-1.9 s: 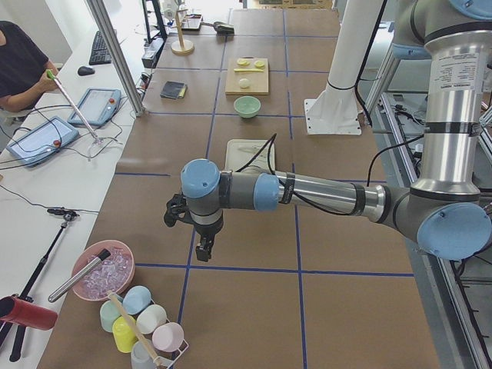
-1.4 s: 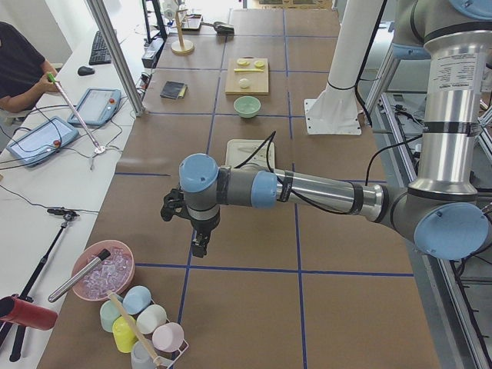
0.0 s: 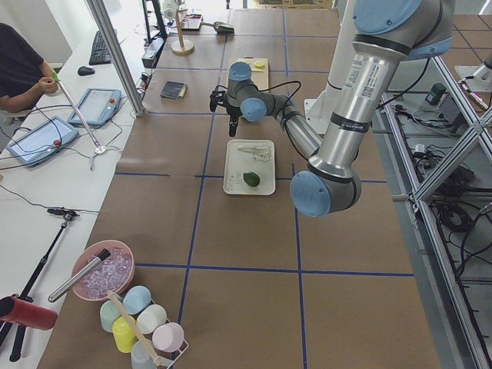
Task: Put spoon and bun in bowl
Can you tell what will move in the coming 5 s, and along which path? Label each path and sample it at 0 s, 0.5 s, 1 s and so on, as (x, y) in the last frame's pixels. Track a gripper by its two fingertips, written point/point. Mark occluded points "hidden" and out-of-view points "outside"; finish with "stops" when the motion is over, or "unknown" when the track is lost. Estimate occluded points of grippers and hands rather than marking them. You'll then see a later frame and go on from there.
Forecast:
white spoon: (253, 150) (253, 150) (253, 150) (253, 150) (253, 150) (253, 150) (253, 150) (251, 145) (248, 137) (245, 126) (241, 110)
left gripper (near arm): (231, 137)/(233, 134) (237, 142)/(239, 139) (243, 148)/(245, 144) (246, 151)/(248, 148) (247, 153)/(248, 149) (247, 153)/(249, 149) (248, 153)/(249, 150) (246, 148)/(247, 145) (243, 140)/(243, 137) (239, 128)/(240, 125) (235, 112)/(236, 109)
right gripper (far arm): (228, 9)/(228, 7) (227, 12)/(227, 10) (226, 15)/(226, 12) (225, 18)/(226, 16) (225, 21)/(225, 19) (224, 21)/(225, 19) (224, 21)/(225, 19) (225, 23)/(226, 20) (226, 25)/(226, 23) (229, 37)/(229, 35) (234, 60)/(235, 57)

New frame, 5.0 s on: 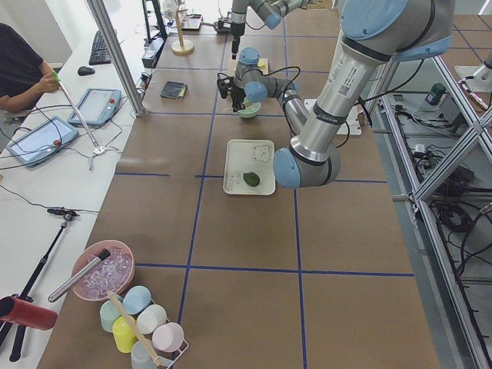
white bun: hidden hidden hidden hidden hidden hidden hidden (241, 78) (242, 83) (243, 92) (245, 100)
left gripper (near arm): (234, 112)/(236, 109) (241, 107)/(242, 104) (240, 108)/(242, 105) (235, 108)/(238, 104) (230, 107)/(233, 103) (220, 118)/(223, 115) (207, 139)/(209, 136) (193, 160)/(196, 157) (186, 186)/(189, 182) (184, 215)/(187, 210) (184, 240)/(187, 236)
right gripper (far arm): (234, 59)/(234, 56) (239, 74)/(240, 71) (240, 76)/(241, 73) (240, 79)/(241, 76) (240, 83)/(241, 79) (240, 83)/(241, 80) (240, 81)/(241, 78) (239, 79)/(241, 76) (240, 83)/(241, 80) (241, 92)/(242, 89) (240, 95)/(241, 92)

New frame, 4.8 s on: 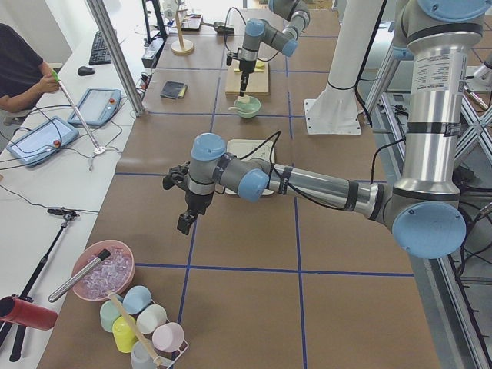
white bun: (244, 98) (248, 104) (251, 108) stops
left gripper (near arm): (182, 234)/(186, 229) (186, 253)/(190, 248) (190, 267)/(193, 262) (193, 273)/(196, 268) (197, 269)/(200, 264) stops
right gripper (far arm): (241, 98)/(243, 95) (237, 91)/(238, 88) (232, 77)/(232, 74) (223, 51)/(224, 48) (224, 29)/(225, 26) outside outside outside outside outside outside

